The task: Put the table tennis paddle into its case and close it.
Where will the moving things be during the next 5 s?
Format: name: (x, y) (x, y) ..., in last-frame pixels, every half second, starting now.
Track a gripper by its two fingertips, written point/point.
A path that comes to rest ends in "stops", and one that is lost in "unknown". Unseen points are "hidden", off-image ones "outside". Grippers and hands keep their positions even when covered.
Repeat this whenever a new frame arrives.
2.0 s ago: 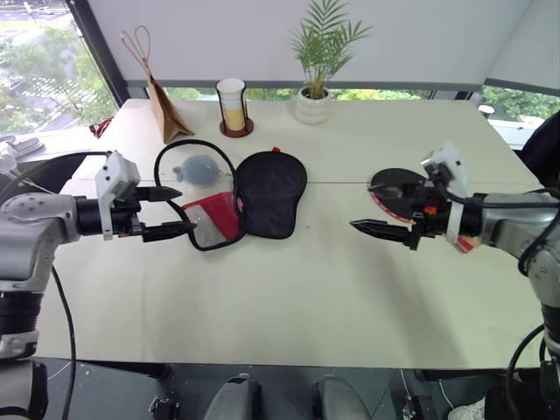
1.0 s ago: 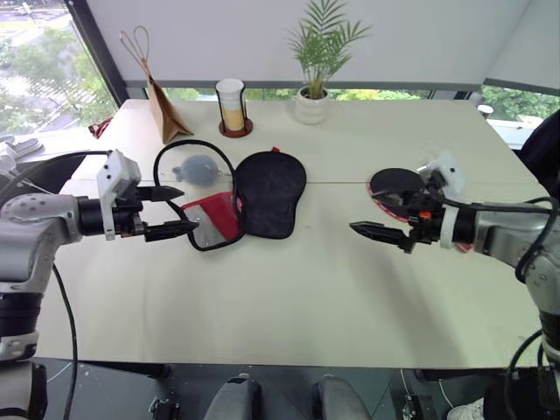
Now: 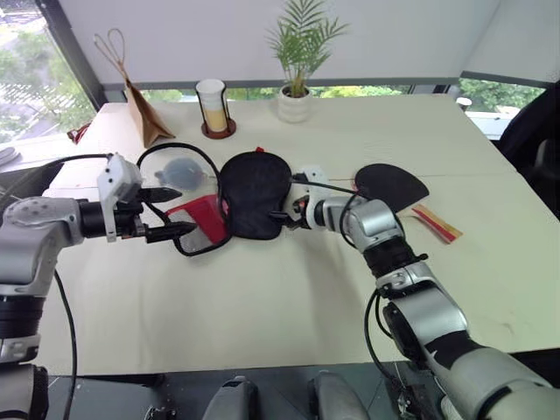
table tennis paddle: (397, 194) (397, 194) (397, 194) (401, 195) (409, 198) stops
black and red paddle case: (217, 198) (217, 198) (213, 200) (242, 222) (270, 240) (280, 249) (290, 248) stops
blue plush zipper charm: (181, 174) (181, 174) (179, 174) (203, 181) (227, 193) (235, 199) (242, 201) (244, 202) stops
left gripper: (182, 193)/(197, 226) (180, 193)/(196, 226) (178, 195)/(193, 228) (181, 191)/(198, 222) (187, 192)/(204, 224) (194, 194)/(209, 227) (198, 196)/(212, 228) (200, 197)/(213, 229) (200, 199)/(214, 230) (208, 196)/(221, 228) (222, 201)/(232, 236)
right gripper: (289, 203)/(267, 215) (277, 206)/(260, 218) (272, 212)/(269, 216) (312, 232)/(308, 235) (342, 250)/(339, 254) (352, 261)/(348, 264) (362, 258)/(359, 262) (365, 256)/(361, 260) (387, 239)/(359, 256) (449, 202)/(417, 220) (462, 219)/(434, 233)

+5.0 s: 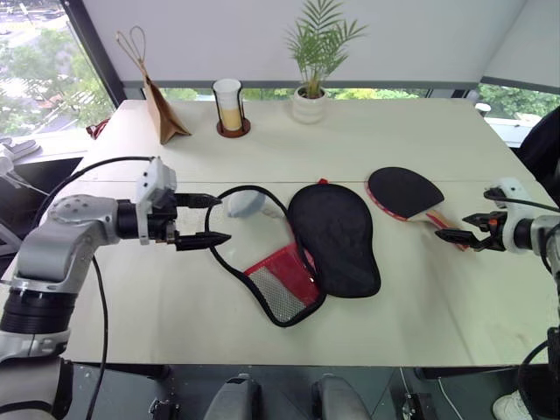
table tennis paddle: (412, 199) (412, 199) (405, 198) (387, 168) (349, 191) (350, 213) (345, 217) (338, 222) (332, 228) (333, 229) (339, 229)
left gripper: (222, 201)/(232, 236) (231, 207)/(237, 245) (233, 203)/(239, 241) (229, 199)/(237, 235) (235, 200)/(241, 234) (240, 200)/(245, 234) (244, 200)/(248, 234) (244, 199)/(248, 234) (243, 200)/(247, 235) (241, 207)/(245, 241) (209, 214)/(215, 242)
right gripper: (462, 219)/(434, 233) (457, 228)/(435, 241) (445, 228)/(432, 236) (423, 206)/(410, 212) (378, 232)/(367, 240) (377, 250)/(365, 257) (369, 255)/(356, 260) (361, 253)/(346, 262) (357, 249)/(337, 265) (380, 212)/(344, 229) (376, 219)/(357, 255)

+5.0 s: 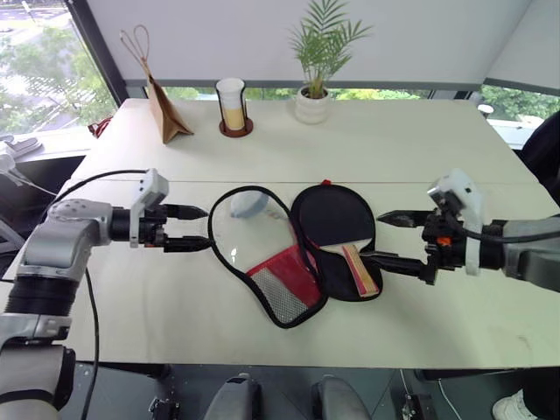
black and red paddle case: (296, 249) (296, 249) (297, 249) (317, 238) (338, 236) (340, 237) (338, 241) (339, 241) (338, 241) (338, 241) (333, 242)
left gripper: (209, 214)/(215, 242) (209, 229)/(219, 249) (231, 241)/(235, 247) (273, 208)/(275, 211) (324, 204)/(325, 207) (336, 190)/(340, 196) (320, 161)/(335, 171) (262, 169)/(276, 186) (254, 172)/(270, 190) (245, 172)/(263, 190) (242, 168)/(260, 185)
right gripper: (376, 219)/(357, 255) (365, 219)/(351, 261) (361, 224)/(348, 266) (399, 209)/(377, 248) (423, 194)/(394, 231) (435, 177)/(401, 212) (417, 170)/(384, 203) (382, 194)/(353, 214) (386, 251)/(361, 258) (366, 254)/(358, 258) (349, 263)/(344, 267)

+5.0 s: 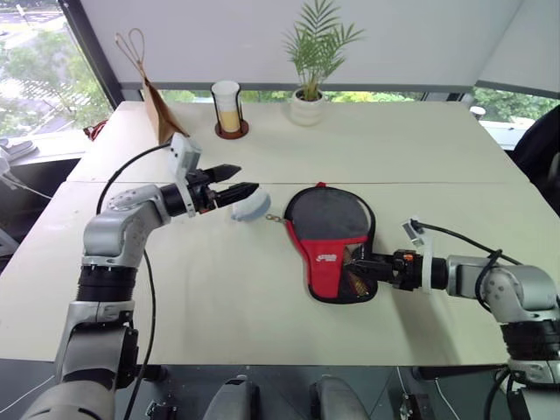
table tennis paddle: (331, 230) (331, 230) (333, 255) (335, 264) stops
black and red paddle case: (333, 242) (333, 241) (336, 270) (337, 280) stops
blue plush zipper charm: (251, 205) (251, 205) (260, 211) (264, 218) (265, 220) (265, 220) (265, 220) (265, 220) (265, 220) (268, 220) (270, 219)
left gripper: (242, 168)/(260, 185) (242, 171)/(259, 188) (242, 170)/(259, 187) (238, 174)/(256, 191) (235, 180)/(251, 199) (237, 192)/(251, 216) (246, 202)/(258, 229) (246, 205)/(257, 231) (248, 207)/(257, 234) (259, 210)/(268, 237) (263, 220)/(266, 227)
right gripper: (349, 263)/(344, 267) (353, 260)/(348, 263) (360, 291)/(355, 296) (362, 301)/(358, 305) (375, 290)/(365, 298) (383, 257)/(366, 278) (356, 239)/(340, 269) (334, 244)/(321, 276) (318, 248)/(305, 281) stops

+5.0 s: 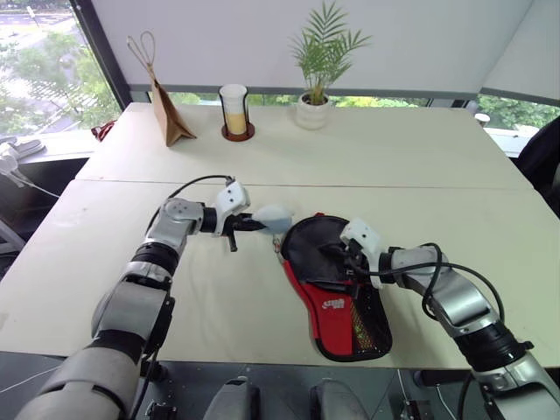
blue plush zipper charm: (270, 219) (283, 196) (313, 186) (353, 187) (382, 190) (388, 199) (352, 203) (356, 199) (347, 190) (344, 187) (341, 187)
left gripper: (263, 220)/(266, 227) (276, 195)/(279, 201) (308, 185)/(311, 191) (350, 185)/(352, 191) (378, 187)/(380, 194) (384, 187)/(389, 196) (347, 152)/(368, 172) (315, 191)/(324, 220) (334, 234)/(340, 262) (336, 242)/(340, 270) (334, 241)/(337, 268)
right gripper: (318, 248)/(305, 281) (319, 249)/(307, 281) (321, 249)/(309, 282) (320, 249)/(307, 282) (319, 249)/(306, 282) (319, 249)/(306, 282) (319, 249)/(306, 282) (342, 248)/(327, 277) (383, 190)/(356, 214) (369, 172)/(341, 186) (351, 177)/(330, 193)

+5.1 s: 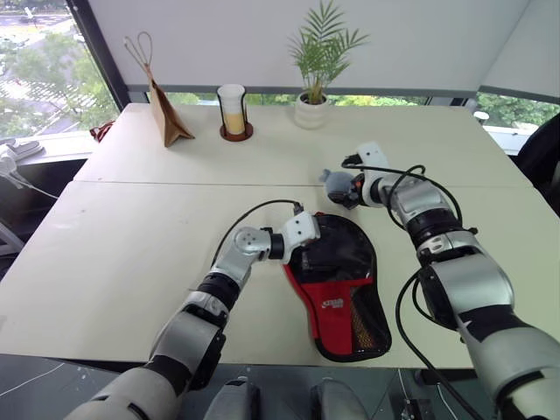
table tennis paddle: (335, 267) (336, 267) (339, 267) (343, 269) (345, 271) (344, 272) (341, 274) (339, 276) (340, 280) (342, 284) (341, 285)
black and red paddle case: (337, 284) (338, 284) (340, 285) (343, 286) (344, 287) (343, 289) (341, 291) (339, 293) (340, 297) (341, 301) (340, 303)
blue plush zipper charm: (340, 186) (348, 190) (370, 204) (387, 225) (398, 243) (402, 244) (407, 263) (409, 276) (408, 275) (408, 274) (403, 267)
left gripper: (333, 241)/(337, 268) (334, 241)/(338, 268) (337, 241)/(341, 268) (342, 243)/(345, 269) (344, 244)/(347, 271) (342, 244)/(344, 271) (339, 246)/(341, 273) (337, 249)/(339, 275) (334, 241)/(337, 271) (332, 234)/(335, 267) (326, 227)/(332, 263)
right gripper: (348, 179)/(328, 195) (354, 189)/(346, 196) (377, 202)/(369, 209) (397, 222)/(390, 230) (408, 241)/(401, 249) (409, 245)/(401, 251) (406, 267)/(397, 273) (403, 282)/(394, 288) (403, 276)/(394, 282) (403, 270)/(394, 276) (399, 262)/(390, 268)

